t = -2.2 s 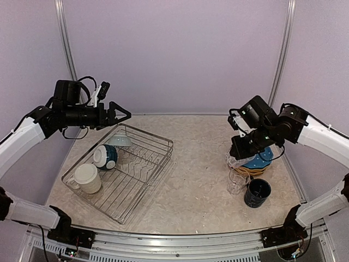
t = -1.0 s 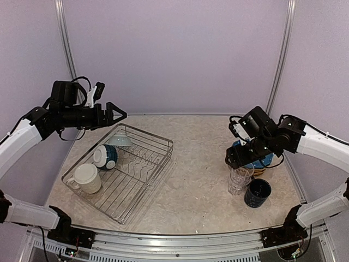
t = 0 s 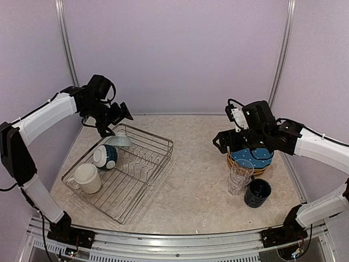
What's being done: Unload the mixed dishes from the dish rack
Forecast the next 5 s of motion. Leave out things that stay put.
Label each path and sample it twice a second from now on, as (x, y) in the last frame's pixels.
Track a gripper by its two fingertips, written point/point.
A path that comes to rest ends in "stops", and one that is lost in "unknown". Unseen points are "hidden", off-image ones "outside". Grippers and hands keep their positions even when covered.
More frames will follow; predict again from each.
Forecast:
pale green bowl: (119, 140) (119, 140) (119, 140) (119, 140) (119, 140) (120, 140) (121, 137) (126, 134) (133, 132) (139, 136) (139, 139)
robot's left gripper: (115, 134)/(133, 119) (117, 121)/(135, 114) (113, 130)/(132, 129) (114, 135)/(129, 135) (117, 135)/(126, 135) (117, 135)/(127, 135) (117, 131)/(127, 130) (123, 129)/(132, 127) (127, 127)/(134, 121) (134, 134)/(137, 124) (134, 138)/(137, 127)
robot's right gripper: (214, 141)/(233, 137) (220, 140)/(239, 136) (221, 139)/(240, 136) (220, 139)/(238, 136) (217, 139)/(235, 137) (210, 145)/(227, 143) (196, 145)/(211, 146) (180, 137)/(194, 139) (158, 138)/(175, 130) (151, 140)/(165, 124) (144, 133)/(148, 128)

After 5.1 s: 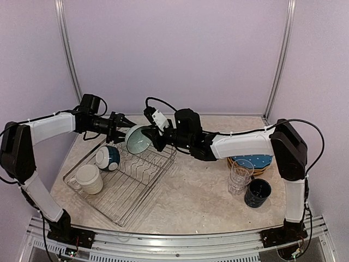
pale green bowl: (139, 139) (154, 144) (188, 149) (204, 161) (208, 165) (211, 165) stops
robot's left gripper: (134, 138)/(137, 127) (129, 132)/(135, 112) (115, 116)/(127, 104) (108, 119)/(122, 110) (106, 119)/(121, 111) (103, 130)/(122, 123) (103, 148)/(127, 142) (116, 145)/(137, 138) (100, 150)/(122, 143) (84, 155)/(108, 150) (94, 159)/(114, 150)
robot's right gripper: (144, 131)/(145, 129) (158, 139)/(159, 139) (197, 146)/(198, 146) (212, 157)/(213, 156) (214, 165)/(219, 161) (210, 163)/(224, 154) (208, 148)/(226, 139) (212, 146)/(229, 137) (210, 147)/(228, 138) (210, 147)/(227, 139) (191, 142)/(208, 135)

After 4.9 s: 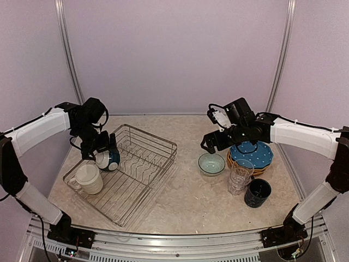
cream ribbed mug: (89, 179) (89, 179) (89, 179) (89, 180) (87, 181) (87, 182) (88, 186) stops
robot's left gripper: (96, 159)/(117, 151) (92, 160)/(107, 145) (97, 159)/(108, 146) (100, 162)/(108, 151) (91, 160)/(103, 144) (95, 161)/(107, 146) (102, 164)/(114, 150) (97, 155)/(116, 145) (99, 150)/(121, 147) (102, 153)/(124, 154) (101, 153)/(116, 154)
robot's right gripper: (201, 146)/(219, 139) (146, 129)/(159, 130) (118, 137)/(128, 140) (119, 149)/(126, 151) (114, 149)/(121, 152) (112, 154)/(118, 155) (115, 156)/(122, 158) (125, 152)/(138, 151) (151, 150)/(167, 146) (162, 150)/(178, 147) (163, 148)/(178, 145)

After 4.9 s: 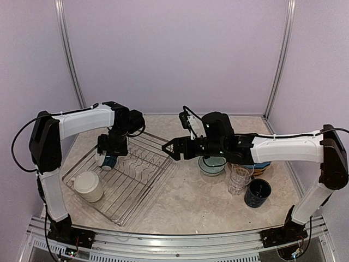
teal and white bowl: (107, 158) (105, 158) (106, 155) (114, 153) (123, 148) (132, 139) (139, 142) (144, 141) (171, 135) (205, 148) (213, 156)
robot's left gripper: (101, 153)/(117, 155) (98, 154)/(114, 154) (98, 153)/(114, 150) (105, 150)/(119, 145) (113, 147)/(124, 139) (122, 141)/(129, 133) (128, 144)/(134, 135) (129, 143)/(135, 135) (112, 135)/(123, 123) (105, 136)/(119, 124) (99, 150)/(116, 139)
robot's right gripper: (163, 148)/(178, 145) (162, 147)/(177, 145) (149, 147)/(165, 144) (148, 147)/(164, 142) (141, 142)/(156, 142) (137, 143)/(147, 145) (143, 142)/(145, 142) (145, 141)/(147, 141) (176, 134)/(178, 134) (223, 149)/(225, 149) (219, 154)/(221, 153)

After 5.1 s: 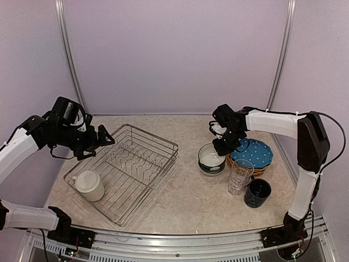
cream ribbed mug: (89, 186) (89, 186) (89, 186) (89, 186) (89, 186) (92, 185) (99, 174) (108, 153) (126, 139) (140, 133) (148, 135)
robot's left gripper: (96, 153)/(114, 142) (85, 168)/(105, 157) (72, 177)/(84, 160) (72, 176)/(78, 163) (73, 182)/(77, 172) (78, 180)/(80, 175) (81, 173)/(83, 171) (95, 142)/(97, 139) (117, 114)/(117, 111) (133, 116)/(133, 113) (135, 118)/(136, 106)
robot's right gripper: (220, 154)/(221, 153) (216, 154)/(225, 150) (215, 142)/(229, 138) (217, 142)/(231, 137) (216, 142)/(230, 137) (215, 141)/(229, 136) (215, 135)/(231, 131) (198, 125)/(214, 123) (154, 125)/(163, 129) (142, 121)/(143, 126) (141, 131)/(142, 131)

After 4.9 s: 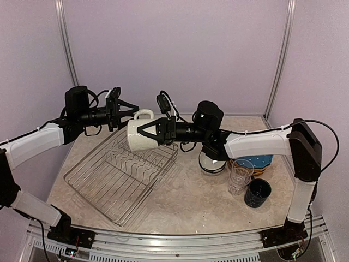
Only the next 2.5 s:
cream ribbed mug: (144, 133) (177, 153) (198, 179) (204, 187) stops
robot's left gripper: (137, 116)/(138, 108) (114, 122)/(121, 108) (109, 126)/(120, 113) (104, 120)/(115, 108) (82, 105)/(95, 93) (55, 95)/(67, 83)
robot's right gripper: (139, 129)/(139, 130) (170, 159)/(171, 158) (195, 192)/(196, 190) (190, 195)/(202, 181) (225, 111)/(250, 104) (256, 77)/(283, 77)

